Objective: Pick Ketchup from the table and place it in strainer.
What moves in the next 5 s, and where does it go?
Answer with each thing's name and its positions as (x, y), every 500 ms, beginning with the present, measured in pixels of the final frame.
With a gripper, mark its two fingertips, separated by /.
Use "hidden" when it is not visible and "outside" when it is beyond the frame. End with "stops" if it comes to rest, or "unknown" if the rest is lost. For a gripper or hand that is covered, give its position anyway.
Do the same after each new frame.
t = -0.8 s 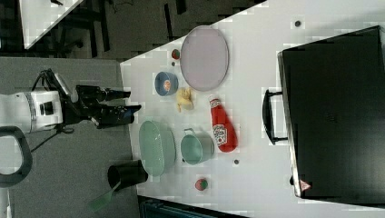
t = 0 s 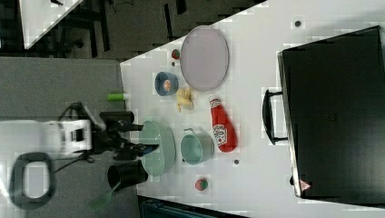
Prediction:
red ketchup bottle: (223, 126) (223, 126) (223, 126) (223, 126) (212, 125) (201, 124) (188, 123) (164, 131) (139, 139) (142, 143) (151, 147)
robot gripper: (143, 127)/(159, 146) (175, 128)/(187, 137) (202, 129)/(211, 130) (215, 128)/(223, 128) (208, 129)/(216, 129) (199, 131)/(207, 130) (189, 132)/(198, 132) (165, 140)/(172, 140) (140, 148)/(147, 147) (143, 151)/(150, 152) (150, 154)/(158, 155)

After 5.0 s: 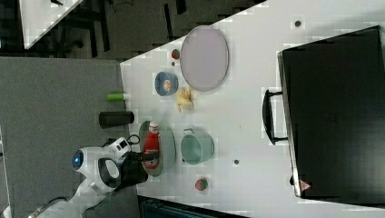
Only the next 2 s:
robot gripper: (151, 154)/(158, 155) (130, 140)/(144, 142) (129, 125)/(146, 134) (144, 109)/(161, 129) (156, 96)/(173, 125)

